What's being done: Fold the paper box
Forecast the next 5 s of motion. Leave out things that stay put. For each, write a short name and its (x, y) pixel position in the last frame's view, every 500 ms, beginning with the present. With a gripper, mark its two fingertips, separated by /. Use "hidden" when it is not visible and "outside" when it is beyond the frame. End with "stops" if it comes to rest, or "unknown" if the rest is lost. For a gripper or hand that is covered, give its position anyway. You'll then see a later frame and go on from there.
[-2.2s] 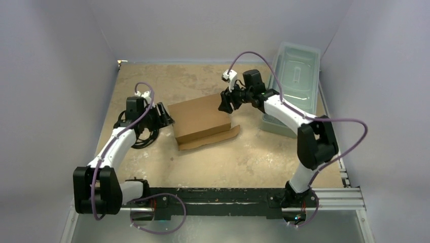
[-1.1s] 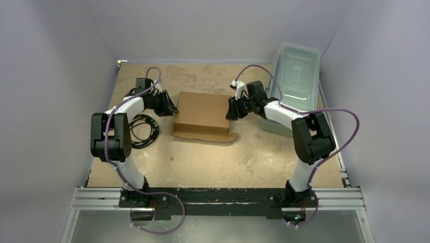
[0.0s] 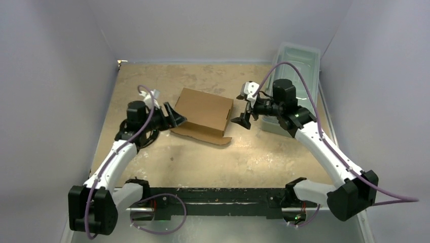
robot's left gripper: (177, 121)/(185, 118) (192, 134)/(192, 134) (192, 130)/(192, 130) (190, 125)/(190, 125) (185, 121)/(185, 121) (194, 131)/(199, 132) (196, 139)/(207, 146) (191, 132)/(191, 132) (201, 127)/(201, 127) (201, 132)/(210, 133) (211, 145)/(219, 155)
robot's right gripper: (231, 119)/(237, 99) (231, 85)/(233, 83) (232, 96)/(233, 94) (234, 107)/(236, 106) (238, 110)/(240, 107) (230, 126)/(232, 114) (235, 129)/(235, 118) (235, 129)/(236, 118) (234, 127)/(236, 116) (236, 125)/(238, 114) (238, 124)/(241, 113)

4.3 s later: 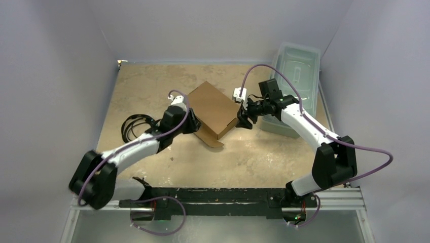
robot's left gripper: (197, 124)/(201, 123) (212, 148)/(220, 156) (210, 142)/(217, 152) (215, 141)/(219, 148) (218, 141)/(220, 145) (217, 140)/(217, 140) (214, 141)/(214, 141) (212, 142)/(212, 142) (211, 141)/(211, 141) (209, 143)/(209, 143) (213, 141)/(213, 141)
robot's right gripper: (236, 126)/(238, 115) (238, 124)/(240, 113) (238, 125)/(241, 114) (238, 125)/(241, 114) (238, 125)/(241, 114) (239, 125)/(241, 114) (234, 120)/(240, 111) (231, 112)/(239, 106) stops

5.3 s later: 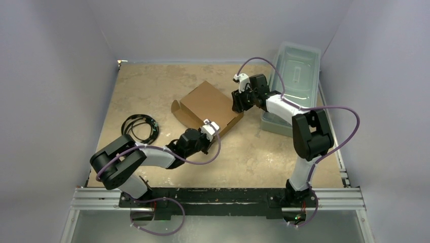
robot's left gripper: (215, 139)/(215, 139) (214, 138)/(214, 138) (214, 139)/(214, 139) (218, 136)/(218, 136) (216, 133)/(220, 136) (185, 108)/(201, 113) (170, 99)/(185, 98) (163, 91)/(175, 88) (166, 95)/(174, 92) (176, 92)/(183, 90) (183, 91)/(191, 91)
robot's right gripper: (233, 109)/(238, 106) (232, 109)/(238, 105) (232, 109)/(238, 105) (232, 108)/(238, 105) (230, 110)/(239, 104) (231, 109)/(241, 99) (235, 115)/(242, 99) (238, 140)/(235, 120) (236, 137)/(235, 121) (235, 134)/(236, 119) (235, 133)/(236, 119)

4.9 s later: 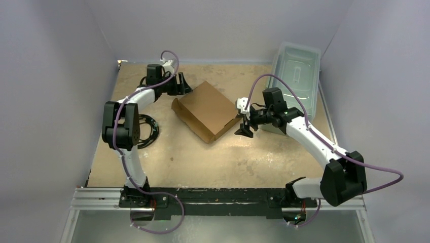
brown cardboard box: (207, 111) (207, 111) (207, 111) (207, 111) (207, 111) (207, 111) (208, 114) (211, 119) (213, 125) stops
robot's left gripper: (183, 90)/(192, 90) (179, 91)/(188, 91) (178, 93)/(188, 92) (182, 93)/(190, 93) (184, 94)/(191, 94) (183, 94)/(190, 94) (187, 98)/(191, 98) (186, 109)/(190, 108) (186, 129)/(189, 128) (194, 135)/(197, 134) (182, 124)/(185, 123)
robot's right gripper: (235, 133)/(236, 119) (236, 136)/(237, 121) (237, 137)/(237, 122) (237, 134)/(238, 122) (239, 130)/(240, 127) (239, 129)/(239, 126) (236, 125)/(236, 124) (240, 121)/(241, 119) (241, 116)/(244, 112) (236, 116)/(239, 110) (243, 103)/(245, 101)

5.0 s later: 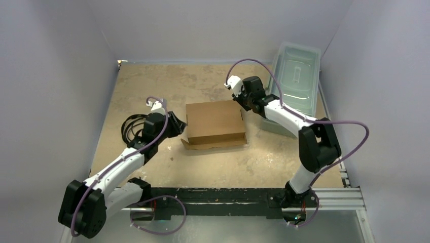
brown cardboard box: (215, 125) (214, 126) (210, 122) (210, 121) (209, 121) (207, 121) (205, 121) stops
robot's left gripper: (182, 125)/(185, 124) (186, 133)/(186, 133) (188, 138)/(188, 138) (179, 126)/(184, 124) (172, 105)/(182, 103) (175, 107)/(184, 105) (178, 117)/(185, 113) (178, 126)/(184, 123) (169, 116)/(180, 112) (169, 126)/(179, 120) (170, 124)/(179, 119)
robot's right gripper: (244, 103)/(245, 101) (240, 103)/(241, 102) (221, 93)/(222, 91) (224, 93)/(233, 77) (233, 128)/(235, 120) (231, 121)/(231, 120) (228, 116)/(229, 115) (222, 107)/(224, 105) (229, 145)/(227, 126) (217, 156)/(214, 144) (214, 157)/(212, 151)

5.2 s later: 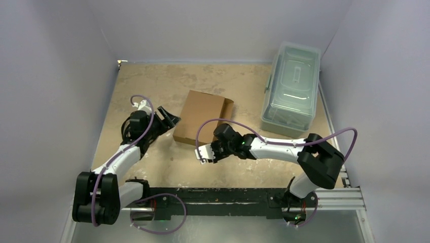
robot's left gripper: (170, 124)/(179, 119) (172, 125)/(181, 120) (174, 128)/(181, 123) (177, 132)/(184, 127) (180, 131)/(185, 128) stops
robot's right gripper: (213, 154)/(212, 150) (213, 151)/(213, 151) (217, 148)/(217, 148) (219, 146)/(219, 146) (220, 146)/(220, 146) (222, 144)/(222, 144) (224, 143)/(224, 143) (225, 142)/(225, 142) stops

